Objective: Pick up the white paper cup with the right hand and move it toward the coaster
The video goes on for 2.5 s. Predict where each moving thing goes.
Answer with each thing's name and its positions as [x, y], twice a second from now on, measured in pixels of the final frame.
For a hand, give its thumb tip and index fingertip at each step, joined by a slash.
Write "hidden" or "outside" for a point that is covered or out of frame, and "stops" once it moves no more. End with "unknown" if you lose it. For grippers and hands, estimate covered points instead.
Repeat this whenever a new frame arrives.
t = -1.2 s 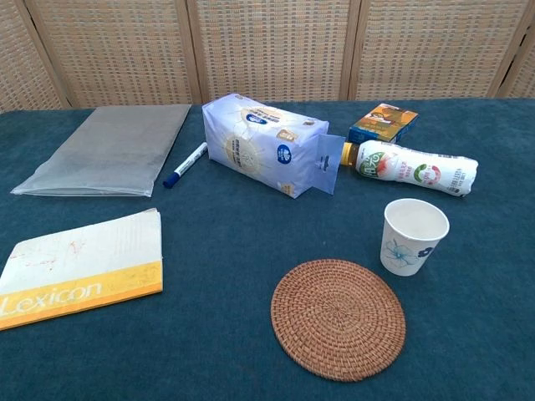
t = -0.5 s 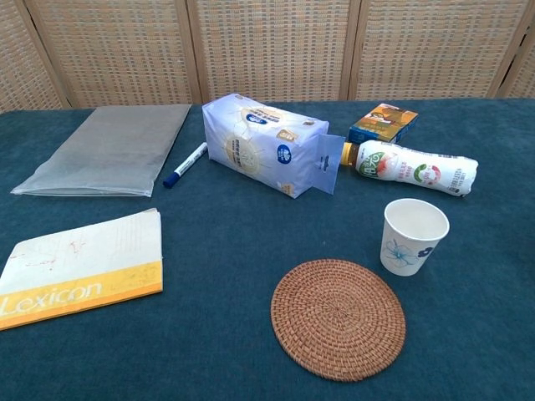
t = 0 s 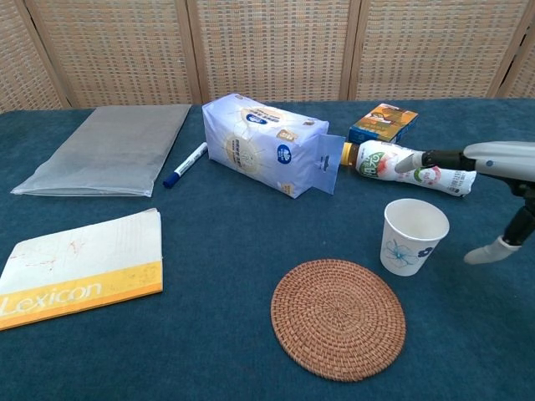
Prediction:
white paper cup with blue flowers: [413, 236] [414, 236] [397, 238] [344, 268] [330, 285] [331, 282]
silver five-fingered robot hand: [466, 259]/[397, 170] [425, 264]/[380, 216] [400, 256]/[367, 220] [349, 289]/[311, 250] [347, 315]/[283, 257] [384, 287]/[296, 201]

